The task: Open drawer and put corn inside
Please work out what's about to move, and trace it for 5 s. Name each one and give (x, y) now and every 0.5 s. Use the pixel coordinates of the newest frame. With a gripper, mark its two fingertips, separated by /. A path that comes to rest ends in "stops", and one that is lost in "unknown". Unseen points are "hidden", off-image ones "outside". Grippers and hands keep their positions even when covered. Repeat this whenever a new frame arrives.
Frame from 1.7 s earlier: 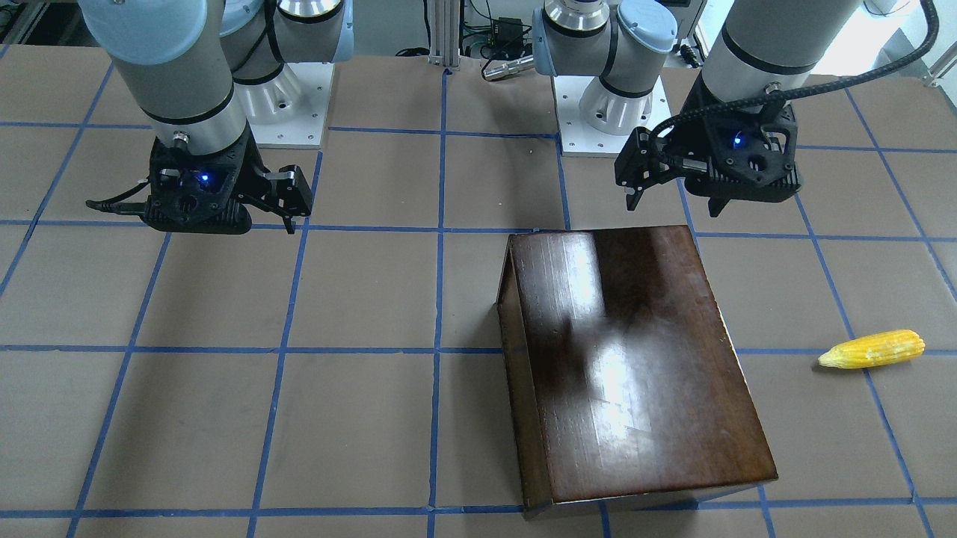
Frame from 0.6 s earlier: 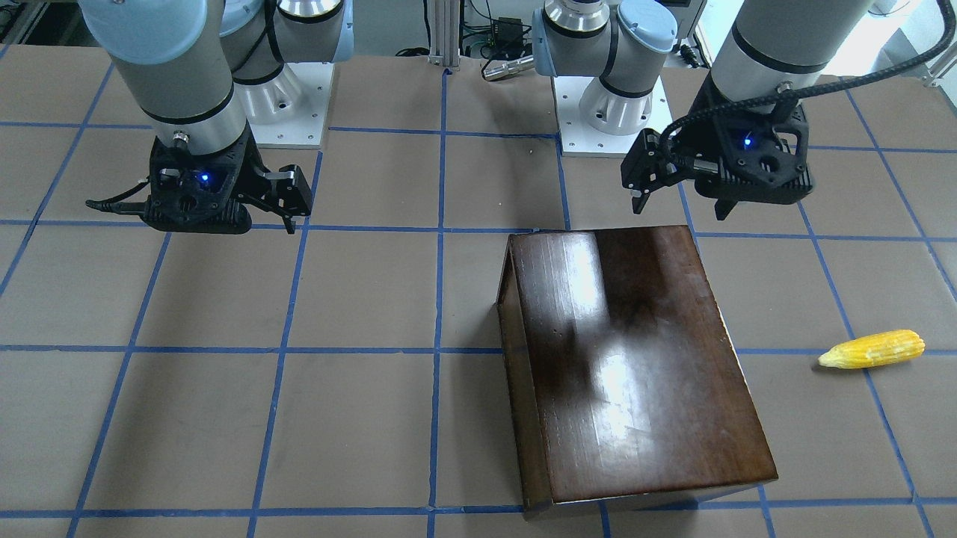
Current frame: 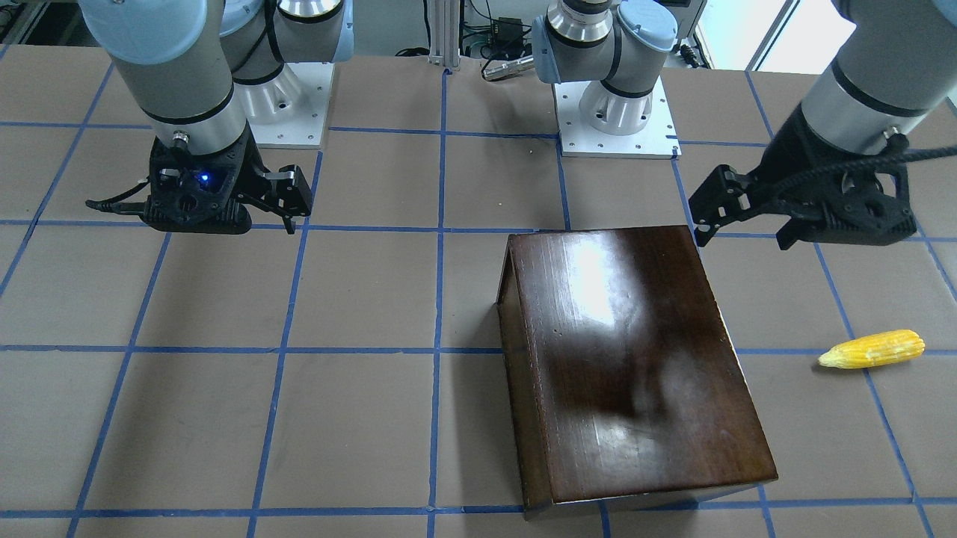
robot's left gripper: (791, 259)/(718, 257) (823, 307)/(761, 304) (817, 319)/(767, 318) (799, 327)/(755, 328) (784, 331)/(743, 333) (778, 335)/(739, 338) (773, 338)/(734, 341) (761, 338)/(722, 341) (755, 340)/(717, 342) stops

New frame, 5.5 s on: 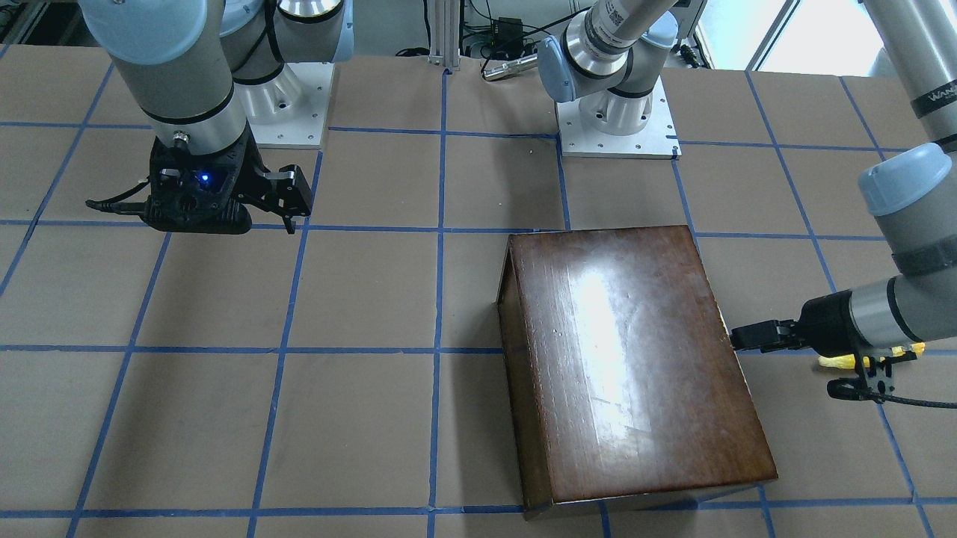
light wooden drawer with dark front: hidden hidden hidden (741, 354) (752, 354) (762, 354) (771, 354) (777, 353) (779, 353) (784, 353) (787, 353)
robot's left gripper: (757, 347)/(718, 347) (763, 352)/(723, 352) (778, 354)/(735, 354) (794, 350)/(752, 352) (809, 346)/(767, 349) (828, 342)/(787, 344) (838, 339)/(796, 341) (843, 337)/(801, 339) (847, 337)/(804, 339) (856, 337)/(813, 339) (862, 336)/(819, 337)

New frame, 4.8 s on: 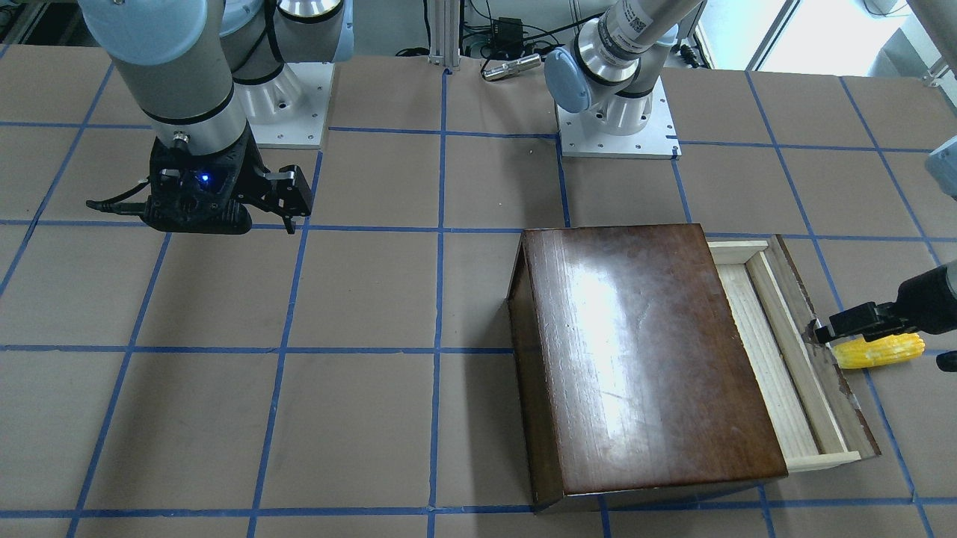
robot's left gripper: (860, 337)/(817, 338) (870, 333)/(825, 334) (910, 324)/(859, 324) (927, 317)/(875, 310) (938, 318)/(882, 308) (949, 328)/(891, 314) (936, 339)/(880, 312) (916, 354)/(869, 315) (911, 369)/(870, 326) (898, 372)/(860, 329) (893, 372)/(856, 329)

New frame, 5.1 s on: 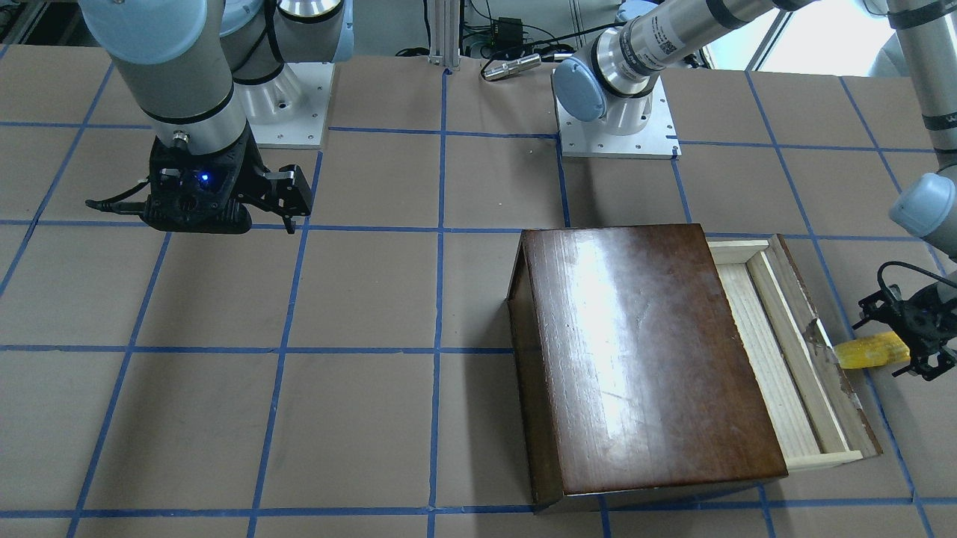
yellow corn cob: (873, 350) (878, 350) (884, 351) (911, 343) (938, 334) (912, 331) (876, 329) (833, 331) (790, 333) stops
robot's left gripper: (892, 373)/(856, 330) (883, 365)/(866, 345) (897, 363)/(878, 343) (924, 350)/(909, 338) (949, 332)/(930, 321) (925, 327)/(904, 319) (874, 322)/(854, 319) (832, 327)/(814, 329) (788, 326)/(772, 330) (775, 323)/(759, 327) (777, 322)/(760, 325)

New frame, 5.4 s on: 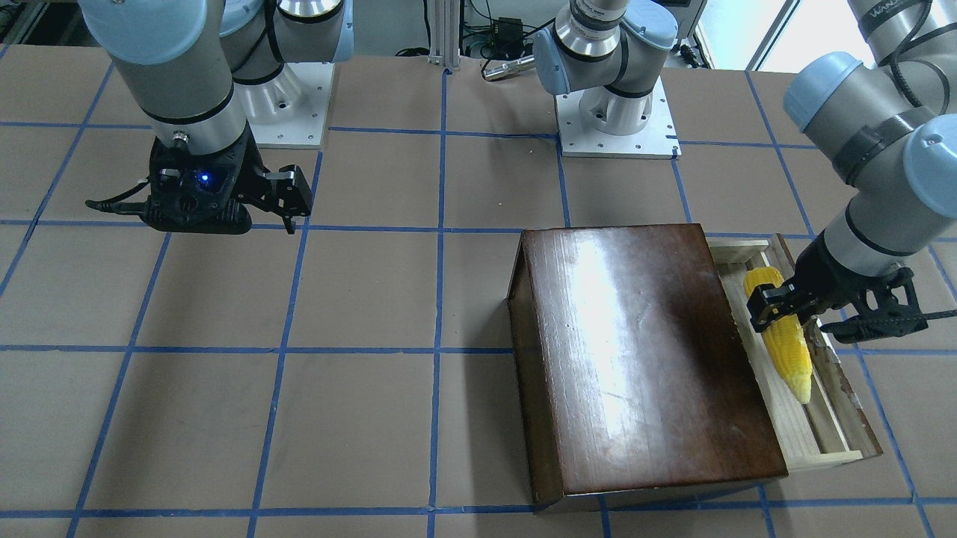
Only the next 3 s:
robot's left gripper: (791, 321)/(755, 327) (815, 310)/(754, 320) (810, 282)/(746, 291) (745, 245)/(674, 250) (703, 208)/(627, 206) (698, 187)/(621, 184) (696, 178)/(620, 173)

